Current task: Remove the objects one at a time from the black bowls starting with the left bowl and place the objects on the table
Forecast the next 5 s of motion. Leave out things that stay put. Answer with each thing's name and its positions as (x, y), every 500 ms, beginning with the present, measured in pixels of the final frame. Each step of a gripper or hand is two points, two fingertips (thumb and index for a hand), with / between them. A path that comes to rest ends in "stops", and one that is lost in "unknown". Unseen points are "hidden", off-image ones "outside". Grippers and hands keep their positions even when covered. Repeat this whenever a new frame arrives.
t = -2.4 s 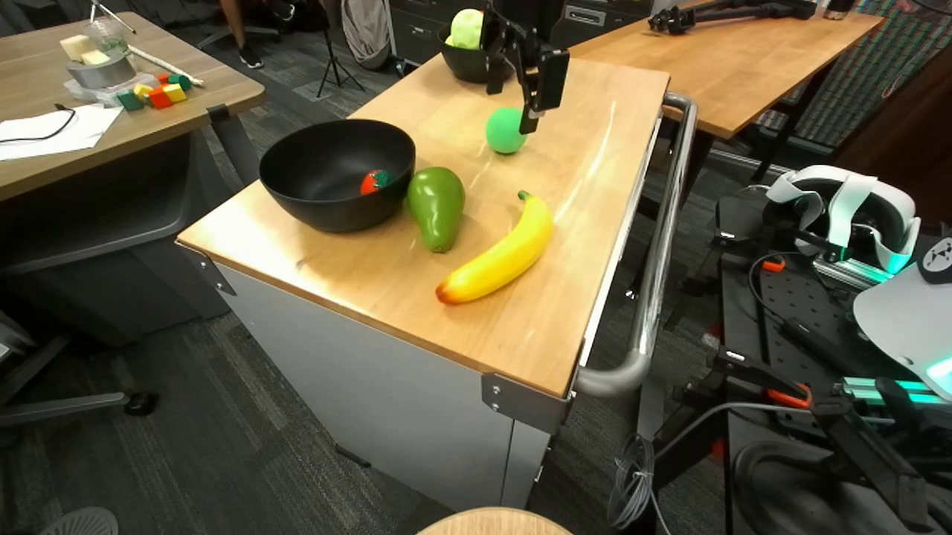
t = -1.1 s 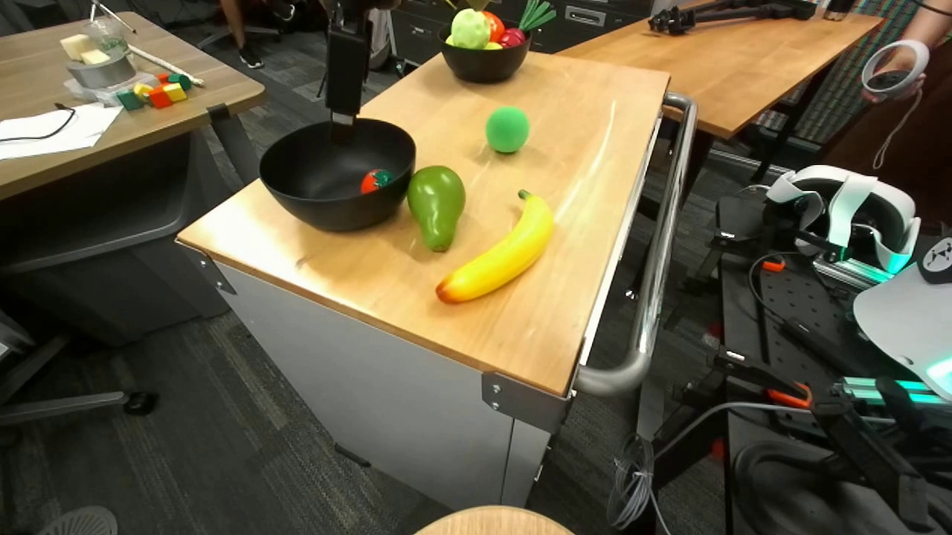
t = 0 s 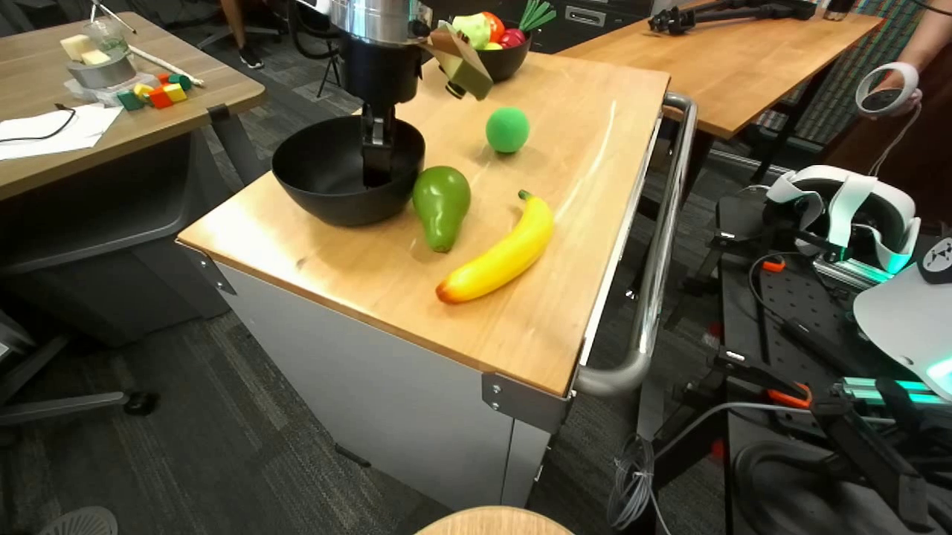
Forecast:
red toy strawberry: hidden hidden (391, 174) (391, 174) (390, 174) hidden hidden hidden hidden hidden (470, 87)
human hand holding controller: (878, 92)/(866, 110) (878, 46)/(865, 63) (876, 28)/(863, 46) (866, 77)/(859, 98) (858, 99)/(856, 118) (860, 106)/(857, 123) (871, 82)/(867, 99) (886, 44)/(880, 60) (901, 6)/(892, 21) (905, 40)/(896, 57) (909, 57)/(900, 75)
gripper: (377, 181)/(377, 207) (355, 169)/(355, 174) (316, 53)/(314, 56) (345, 99)/(335, 121) (369, 148)/(356, 183) (389, 172)/(382, 196) (392, 175)/(388, 199) (342, 120)/(338, 146) outside (465, 53)/(460, 65) (468, 92)/(468, 108)

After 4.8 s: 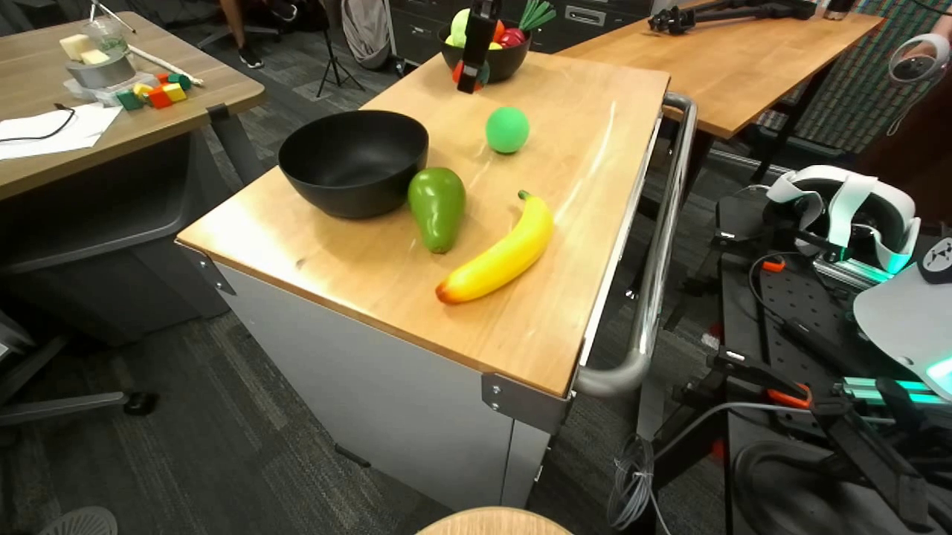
red toy strawberry: (470, 73) (469, 109) (485, 117) stops
human hand holding controller: (907, 61)/(898, 79) (912, 51)/(903, 69) outside outside (935, 16)/(924, 31) (897, 56)/(887, 74) outside (849, 4)/(836, 18) (842, 4)/(827, 17) (837, 9)/(822, 23) (833, 15)/(818, 30)
gripper: (467, 78)/(465, 92) (465, 106)/(465, 124) (456, 68)/(457, 104) outside outside outside outside outside/(471, 23) (498, 29)/(476, 53) (494, 21)/(471, 45) (479, 40)/(461, 56)

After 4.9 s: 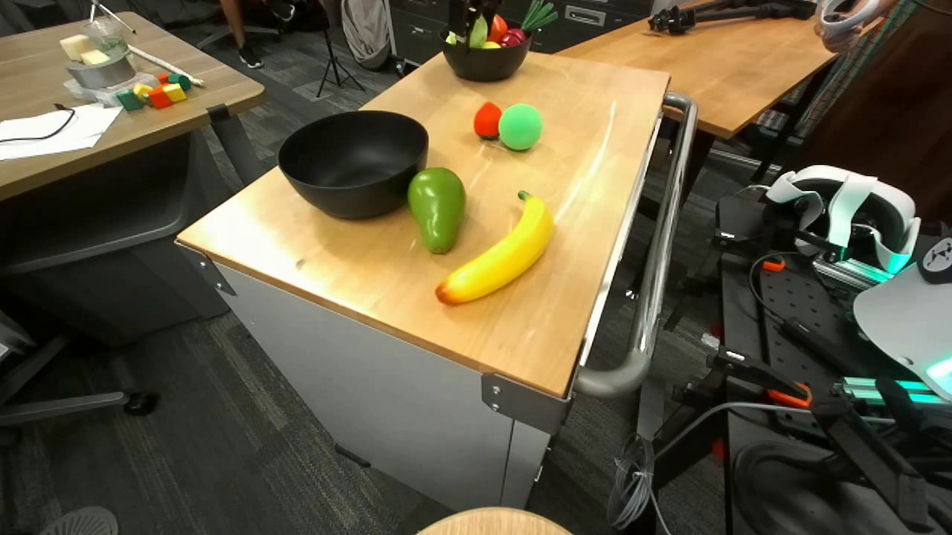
pale green toy cabbage: (469, 31) (469, 27) (482, 29) (500, 32) (510, 34) (509, 35) (510, 28) (528, 25) (576, 71) (568, 87) (564, 101)
red onion with green stalks: (521, 31) (523, 30) (532, 32) (541, 34) stops
black bowl: (485, 51) (487, 47) (497, 49) (509, 53) stops
yellow-green toy fruit: (458, 46) (461, 42) (472, 45) (485, 48) (492, 51) stops
gripper: (484, 34)/(462, 54) (476, 41)/(462, 53) (489, 18)/(481, 31) (516, 51)/(511, 66) (510, 45)/(504, 64) (508, 29)/(500, 53) (506, 29)/(500, 43) (526, 18)/(526, 26) (571, 78)/(572, 84) (561, 67)/(565, 87) outside

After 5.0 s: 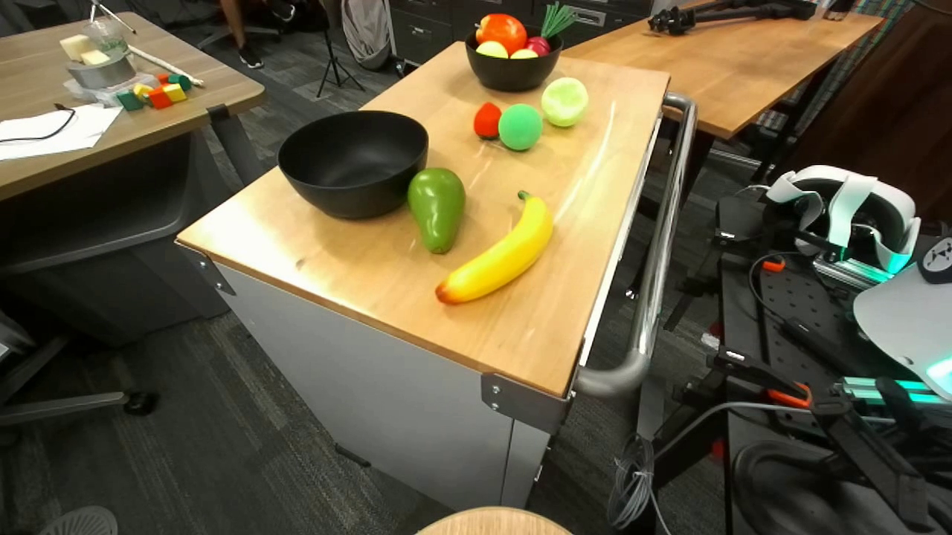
orange-red toy tomato: (501, 34) (501, 34) (501, 34) (501, 34) (501, 34) (501, 34) (501, 34) (495, 28) (465, 10) (429, 25) (419, 75)
human hand holding controller: outside outside outside (865, 25)/(850, 43) (875, 44)/(860, 62) (885, 53)/(872, 71) (887, 51)/(873, 69) (883, 17)/(871, 31) (891, 14)/(875, 34) (894, 41)/(876, 66) (888, 54)/(873, 74)
gripper: outside outside outside outside outside/(500, 7) (511, 19)/(493, 41) (509, 25)/(492, 47) (504, 25)/(488, 45) outside (425, 12)/(408, 33) (431, 64)/(412, 86)

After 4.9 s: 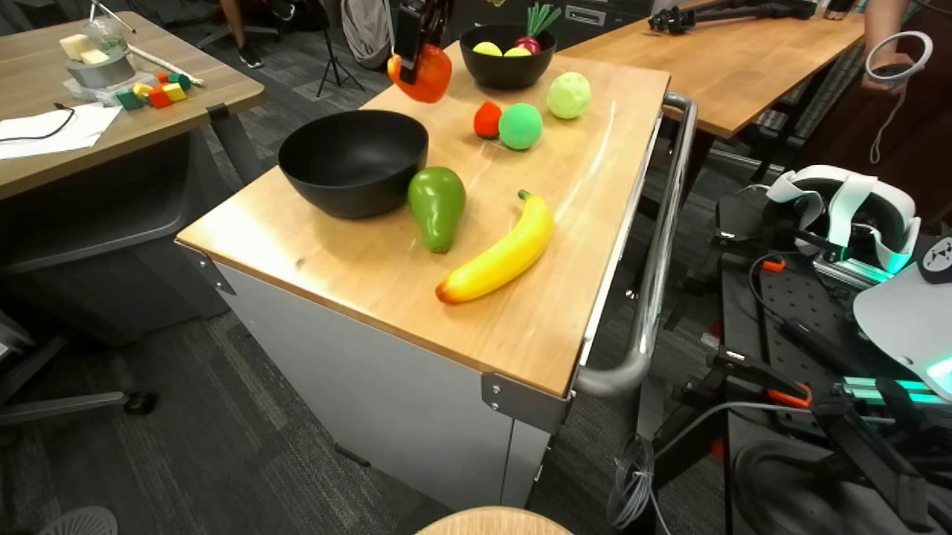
human hand holding controller: (887, 62)/(870, 83) (898, 4)/(887, 19) outside outside outside outside outside outside (873, 0)/(861, 10) (872, 0)/(860, 9) outside
gripper: (427, 61)/(408, 83) (444, 59)/(422, 83) outside outside outside (561, 5)/(527, 13) (554, 5)/(518, 12) (557, 2)/(519, 11) (551, 20)/(518, 29) (537, 25)/(527, 28) (527, 21)/(525, 22)

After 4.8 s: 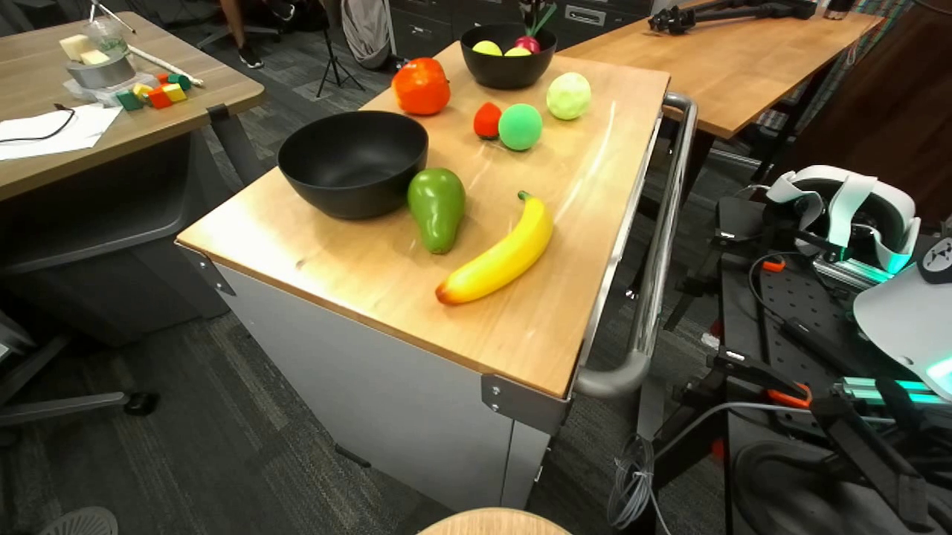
red onion with green stalks: (530, 39) (535, 25) (541, 11) (578, 16) (595, 51) (593, 64) stops
yellow-green toy fruit: (486, 55) (491, 52) (495, 48) (506, 46) stops
gripper: (532, 25)/(530, 26) (514, 6)/(512, 6) outside outside (592, 30)/(591, 31) (599, 19)/(585, 28) outside outside outside/(518, 0) (531, 20)/(509, 25) (524, 33)/(503, 39)

